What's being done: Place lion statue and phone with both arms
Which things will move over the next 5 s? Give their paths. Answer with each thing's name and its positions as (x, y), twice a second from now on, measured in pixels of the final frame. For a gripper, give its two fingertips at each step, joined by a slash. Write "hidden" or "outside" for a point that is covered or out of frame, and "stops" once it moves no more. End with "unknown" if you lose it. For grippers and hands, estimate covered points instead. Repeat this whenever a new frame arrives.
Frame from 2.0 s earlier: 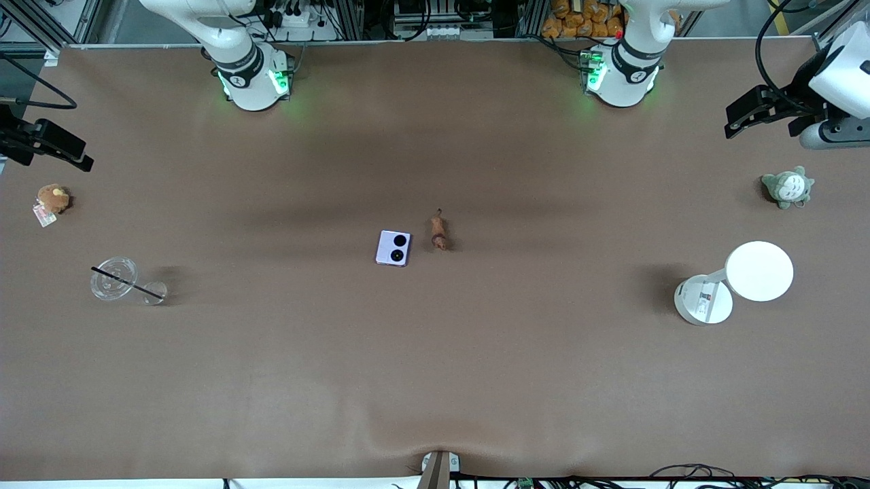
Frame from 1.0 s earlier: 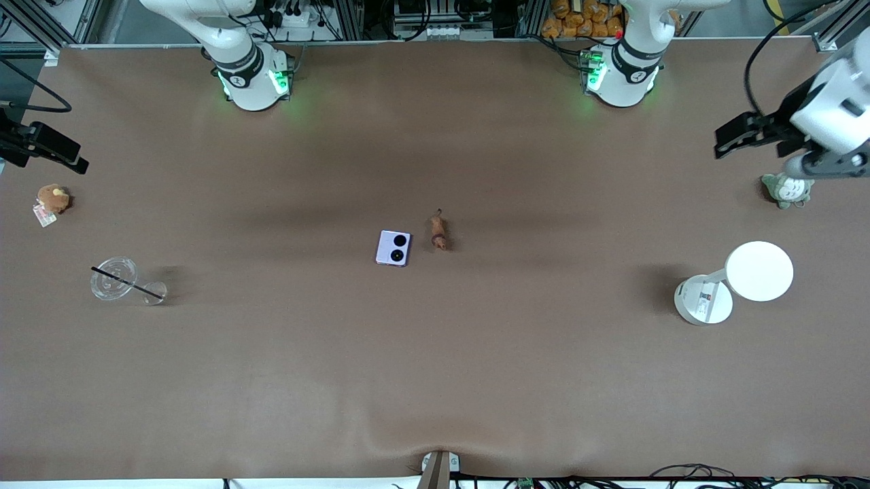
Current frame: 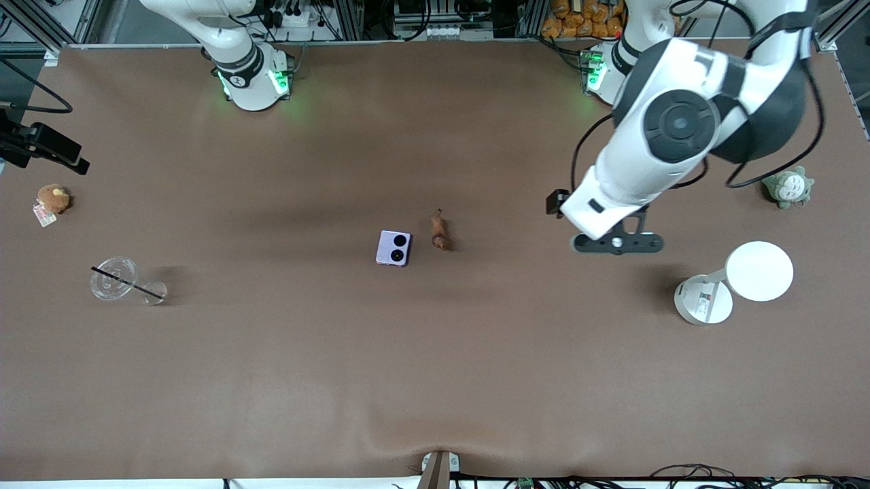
brown lion statue: (439, 231) (439, 231) (439, 231) (439, 231) (439, 231) (439, 231) hidden hidden hidden hidden (635, 277)
robot's left gripper: (560, 216)/(609, 215) (564, 229)/(613, 228) (552, 238)/(599, 235) (512, 233)/(557, 227) (468, 251)/(507, 240) (432, 248)/(468, 237) (425, 237)/(455, 231) (434, 243)/(449, 240) (464, 267)/(479, 264) (568, 287)/(584, 285) (624, 289)/(639, 289)
robot's right gripper: (31, 163)/(85, 169) (31, 164)/(86, 170) (33, 166)/(88, 172) (57, 190)/(104, 200) (99, 217)/(141, 234) (123, 229)/(166, 245) (187, 262)/(229, 273) (253, 271)/(294, 277) (299, 270)/(338, 265) (347, 260)/(384, 258) (367, 254)/(402, 255)

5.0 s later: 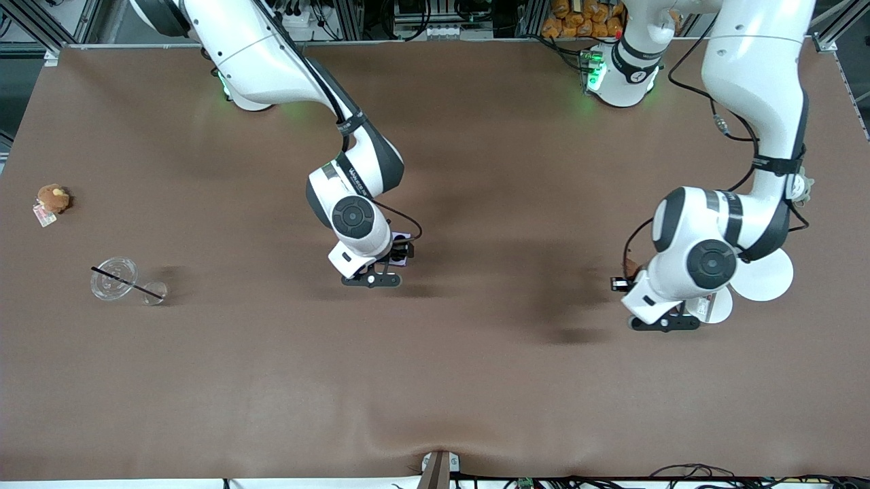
brown lion statue: (635, 277) (655, 288) (655, 291) stops
lavender flip phone: (393, 247) (393, 247) (393, 247) (393, 247) (382, 250) (304, 273) (216, 297) (191, 307) stops
robot's left gripper: (624, 289)/(639, 289) (642, 295)/(657, 295) (643, 304)/(658, 304) (647, 307)/(661, 308) (646, 308)/(665, 309) (652, 310)/(692, 312) (686, 283)/(735, 285) (730, 239)/(788, 240) (746, 180)/(808, 181) (739, 143)/(799, 143) (732, 136)/(792, 137)
robot's right gripper: (367, 254)/(402, 255) (367, 255)/(402, 258) (372, 254)/(406, 258) (372, 250)/(405, 254) (376, 249)/(406, 251) (307, 269)/(339, 274) (178, 303)/(211, 304) (180, 314)/(211, 316) (174, 313)/(204, 317) (169, 315)/(204, 319) (138, 329)/(178, 333)

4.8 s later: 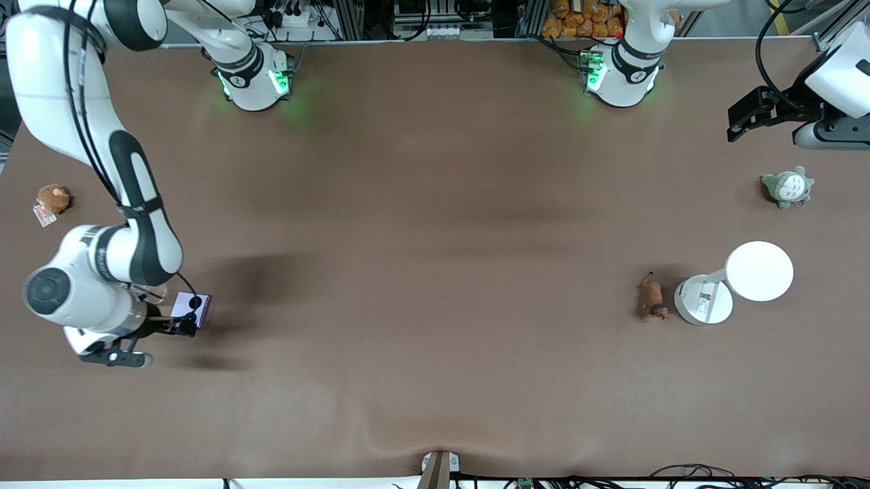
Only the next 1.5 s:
robot's left gripper: (731, 139)/(792, 140) (734, 128)/(795, 128) (732, 118)/(794, 117) (731, 119)/(792, 117)
robot's right gripper: (155, 329)/(192, 332) (103, 291)/(149, 294) (57, 196)/(109, 198) (51, 177)/(103, 180)

